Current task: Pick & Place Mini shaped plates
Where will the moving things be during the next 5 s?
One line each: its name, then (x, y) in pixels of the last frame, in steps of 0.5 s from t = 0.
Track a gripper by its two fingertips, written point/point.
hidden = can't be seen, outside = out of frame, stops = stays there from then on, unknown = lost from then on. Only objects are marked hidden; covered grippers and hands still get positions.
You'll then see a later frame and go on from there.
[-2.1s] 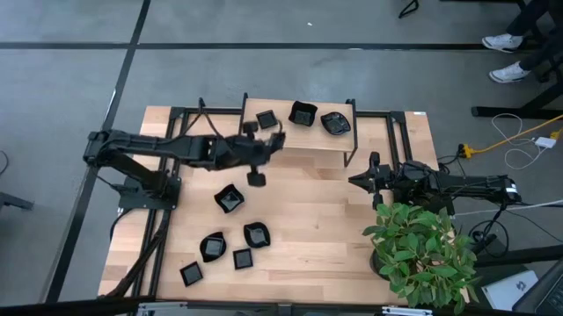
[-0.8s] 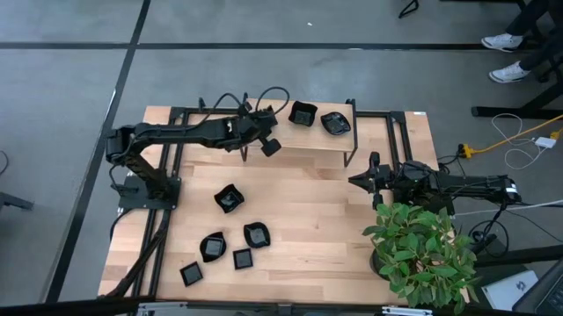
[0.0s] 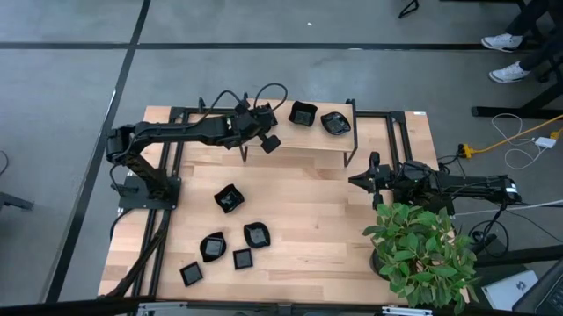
robot's left gripper: (270, 119)/(270, 119) (268, 116)/(272, 121) (272, 123)/(276, 128) (277, 135)/(280, 141) (280, 155)/(282, 162) (278, 174)/(280, 181) (267, 191)/(269, 198) (261, 213)/(263, 219) (242, 216)/(244, 221) (236, 209)/(239, 213) (232, 208)/(236, 212)

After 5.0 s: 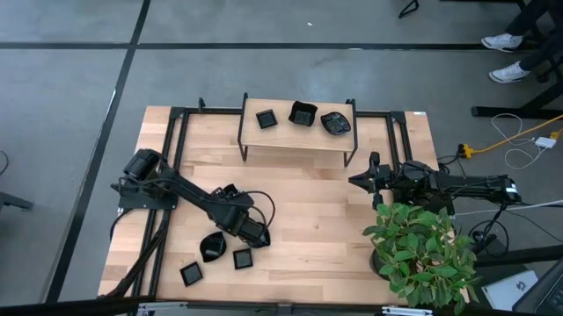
black wavy square bowl: (229, 198) (229, 198) (229, 195) (229, 195) (233, 188) (243, 182) (258, 180) (271, 172) (284, 154) (296, 132) (301, 117)
robot's left gripper: (232, 208)/(236, 212) (234, 202)/(238, 206) (235, 202)/(237, 204) (235, 204)/(235, 204) (238, 197)/(238, 197) (246, 191)/(246, 192) (260, 191)/(260, 191) (274, 187)/(274, 187) (279, 168)/(279, 168) (292, 142)/(292, 142) (303, 124)/(303, 124)

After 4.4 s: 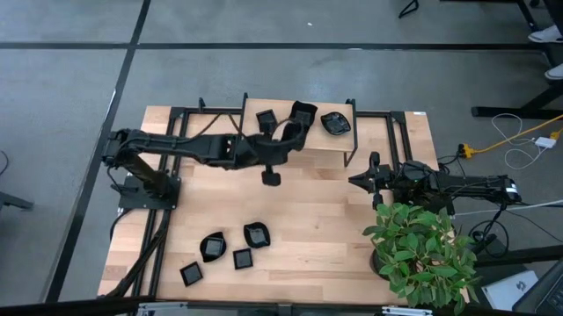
black wavy square bowl: (295, 135) (300, 120) (305, 104) (303, 104) (303, 112) stops
robot's left gripper: (291, 148)/(291, 148) (302, 127)/(302, 127) (302, 115)/(302, 115) (299, 113)/(299, 113) (297, 110)/(298, 115) (296, 132)/(297, 137) (289, 164)/(289, 169) (277, 184)/(277, 190) (273, 194)/(273, 200) (272, 193)/(272, 198) (266, 198)/(267, 203)

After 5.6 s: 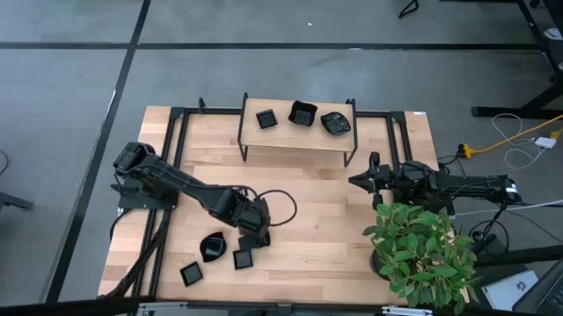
small black square plate: (213, 247) hidden hidden hidden (213, 247) (213, 247) (213, 247) (213, 247) (214, 245) (217, 241) (231, 226)
robot's left gripper: (253, 219)/(254, 224) (236, 223)/(238, 228) (227, 236)/(230, 241) (218, 255)/(220, 260) (212, 259)/(212, 265) (209, 255)/(210, 261) (211, 253)/(211, 259) (212, 255)/(212, 261) (210, 253)/(211, 259) (214, 252)/(214, 252) (230, 235)/(230, 235)

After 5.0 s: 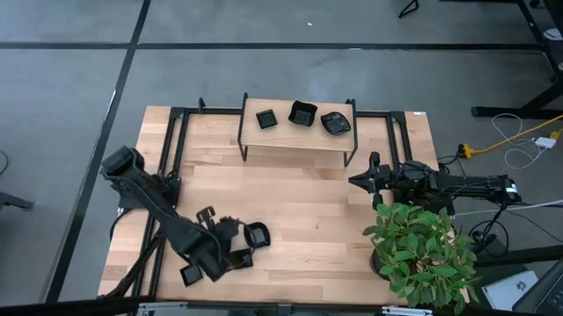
small black square plate: (231, 226) (248, 192) (256, 163) (257, 141) (262, 125) (267, 116) stops
robot's left gripper: (230, 235)/(230, 235) (247, 199)/(247, 199) (256, 171)/(256, 171) (255, 150)/(255, 150) (264, 131)/(264, 131) (264, 119)/(264, 119) (265, 119)/(266, 119) (264, 117)/(266, 120) (268, 124)/(271, 128) stops

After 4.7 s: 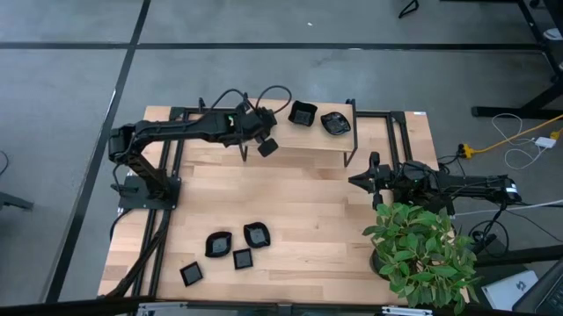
robot's left gripper: (266, 123)/(268, 127) (265, 121)/(267, 125) (266, 122)/(266, 122) (267, 121)/(267, 121) (263, 120)/(263, 120) (262, 117)/(263, 119) (261, 116)/(265, 121) (269, 125)/(273, 131) (280, 157)/(282, 164) (278, 183)/(279, 191) (272, 198)/(273, 206)

